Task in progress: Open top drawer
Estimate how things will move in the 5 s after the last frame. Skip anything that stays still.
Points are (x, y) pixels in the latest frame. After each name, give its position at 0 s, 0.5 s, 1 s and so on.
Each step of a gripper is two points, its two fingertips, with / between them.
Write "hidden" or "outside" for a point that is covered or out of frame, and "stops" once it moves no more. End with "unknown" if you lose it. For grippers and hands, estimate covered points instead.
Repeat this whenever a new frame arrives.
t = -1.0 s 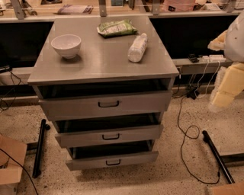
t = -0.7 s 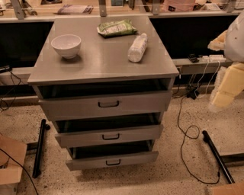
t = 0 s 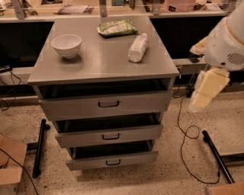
gray drawer with black handle: (106, 99) (106, 99) (106, 99) (106, 99) (106, 99) (106, 99) (106, 99) (106, 99) (106, 99) (107, 103) (107, 106)
robot gripper: (191, 51)/(193, 110) (178, 58)/(179, 112) (176, 63)/(175, 114) (170, 75)/(166, 122) (164, 82)/(160, 125) (160, 84)/(156, 123) (154, 85)/(152, 121) (146, 87)/(145, 118) (143, 90)/(142, 114) (142, 97)/(143, 112) (142, 104)/(143, 110)

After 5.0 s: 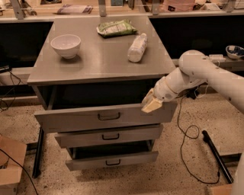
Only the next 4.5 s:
gray drawer with black handle: (107, 106) (107, 106) (107, 105) (107, 104) (107, 105) (107, 112) (107, 114) (107, 114) (108, 117) (108, 121)
robot gripper: (142, 104)/(143, 110) (142, 104)/(143, 110) (142, 104)/(143, 110) (146, 97)/(150, 123) (147, 98)/(149, 124) (148, 113)/(152, 127) (148, 118)/(152, 126) (149, 117)/(154, 131) (154, 117)/(160, 149) (156, 126)/(161, 155)

